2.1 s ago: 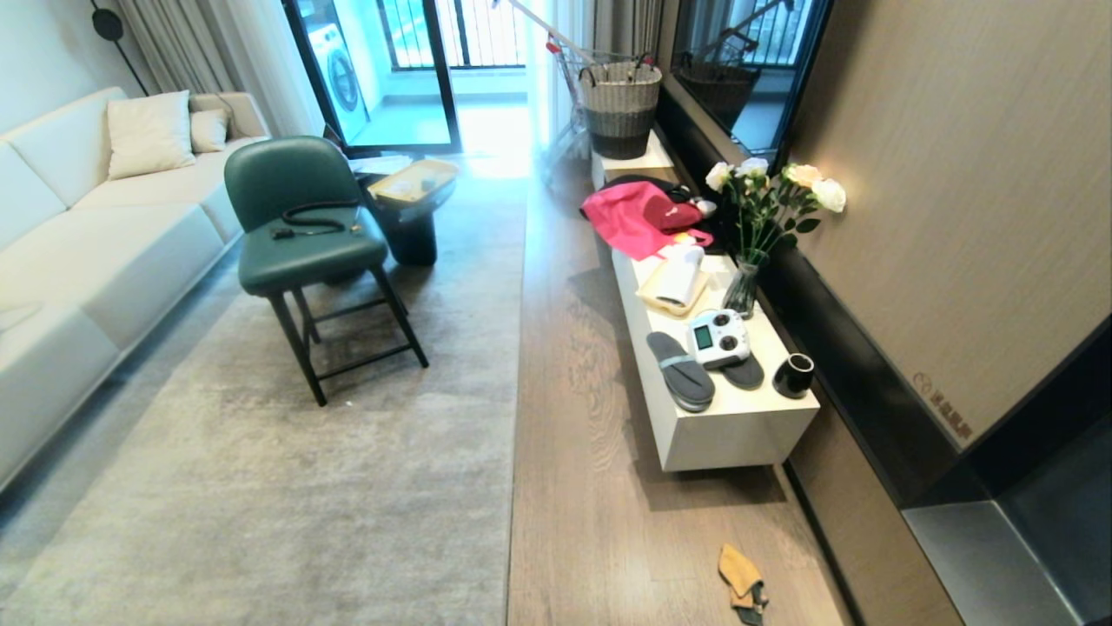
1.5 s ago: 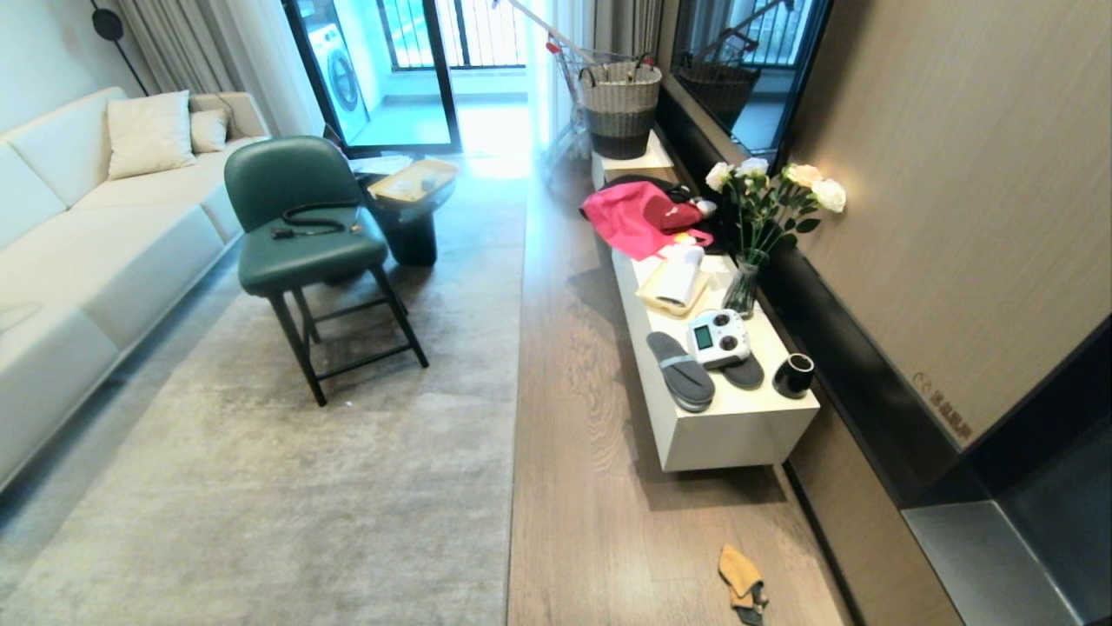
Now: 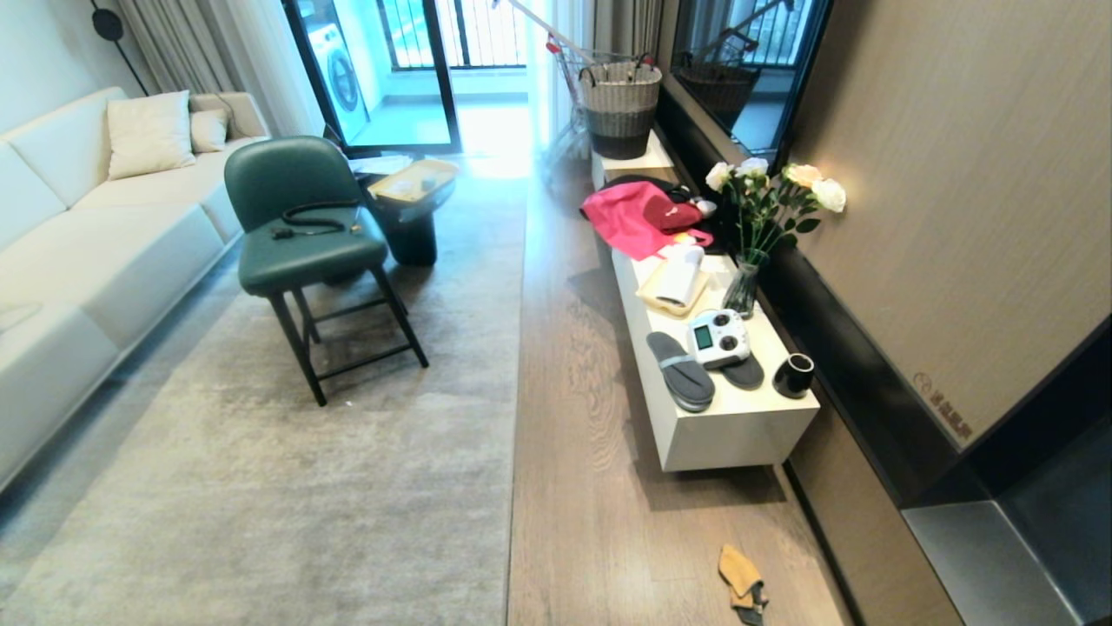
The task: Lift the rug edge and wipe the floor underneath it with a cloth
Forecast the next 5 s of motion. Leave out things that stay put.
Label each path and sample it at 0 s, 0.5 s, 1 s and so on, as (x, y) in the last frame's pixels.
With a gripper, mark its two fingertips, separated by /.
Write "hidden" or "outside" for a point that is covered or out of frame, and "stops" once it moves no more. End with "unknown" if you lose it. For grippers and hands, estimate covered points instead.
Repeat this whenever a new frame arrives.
orange and gray cloth: (744, 584) (744, 584) (744, 584) (744, 584) (744, 584) (746, 581) (748, 578) (751, 575) (758, 565) (767, 555) (775, 546)

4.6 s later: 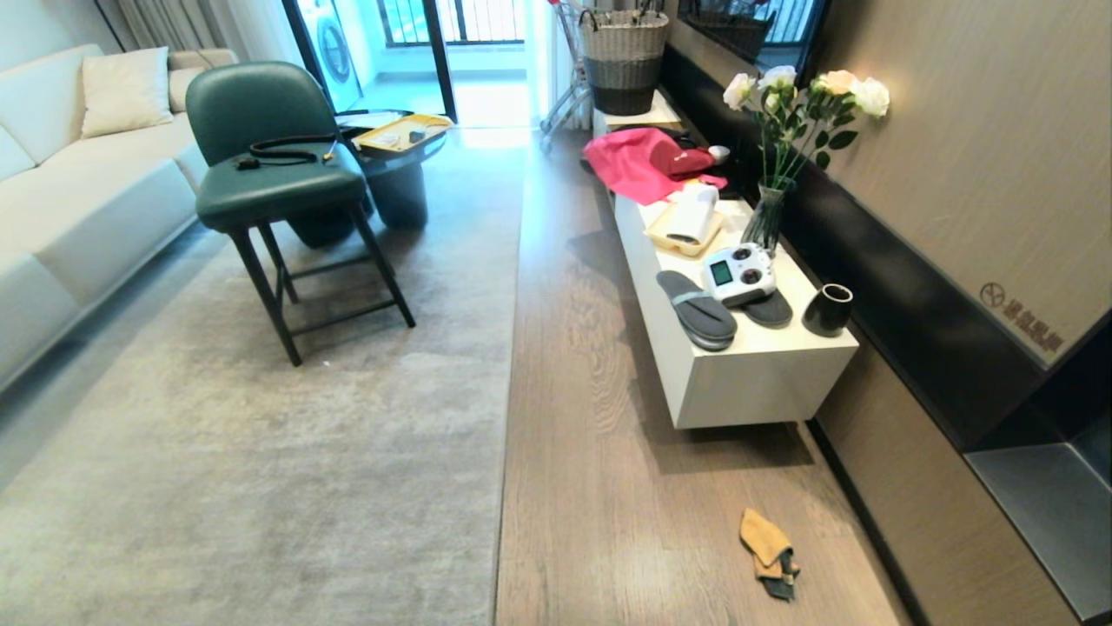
orange and gray cloth: (770, 553) (777, 545) (783, 537) (789, 530) (790, 528) (791, 527) (791, 525) (793, 508) (798, 482) (805, 458) (812, 435)

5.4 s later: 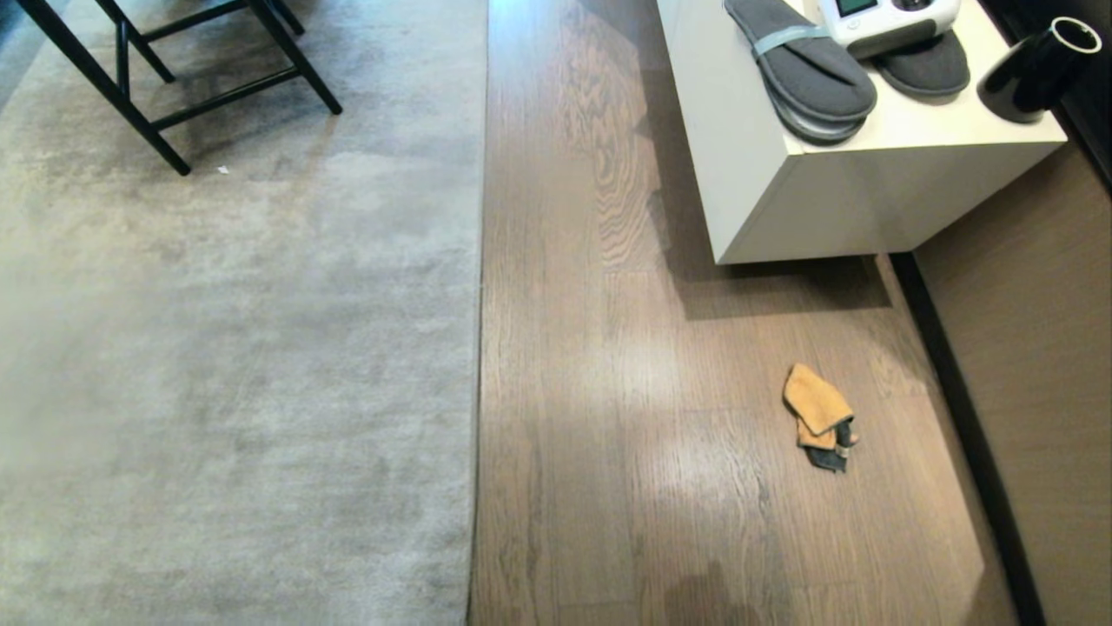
orange and gray cloth: (820, 417) (833, 396) (851, 374) (872, 352) (898, 331) (931, 310) (961, 296) stops

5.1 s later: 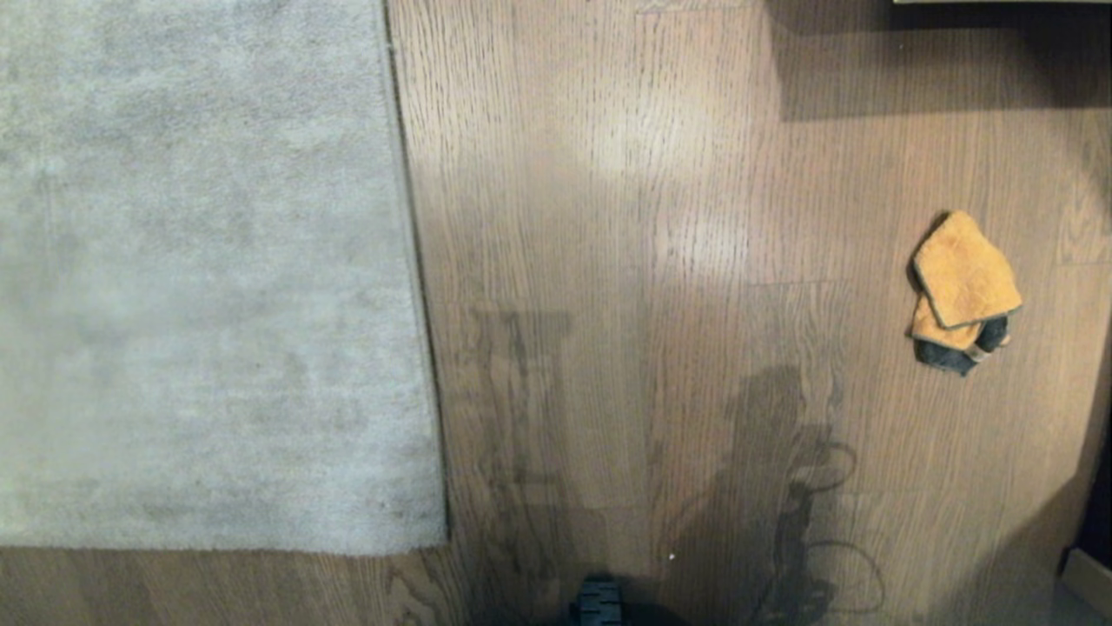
robot's right gripper: outside outside outside outside (1102, 427)/(1104, 427) (1028, 426)/(1102, 424) (1028, 464)/outside (1001, 411)/outside (980, 351)/(1086, 368) (946, 315)/(1039, 328) (929, 311)/(1017, 324)

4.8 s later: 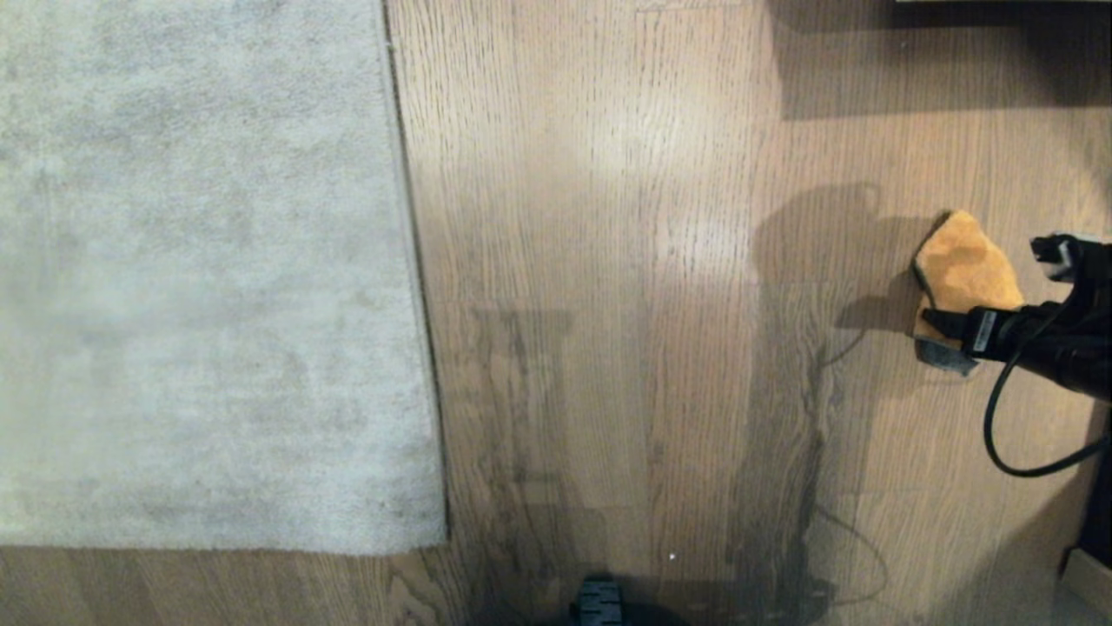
orange and gray cloth: (964, 294) (964, 294) (960, 294) (959, 296) (965, 291) (984, 281) (1025, 269) (1069, 276) (1095, 320) (1101, 398) hidden
robot's right gripper: (935, 311)/(1025, 324) (925, 303)/(1011, 315) (925, 298)/(1000, 308) (951, 304)/(972, 307) (960, 298)/(974, 300) (984, 285)/(999, 287) (1022, 274)/(1039, 276) (1074, 275)/(1092, 277) outside outside outside

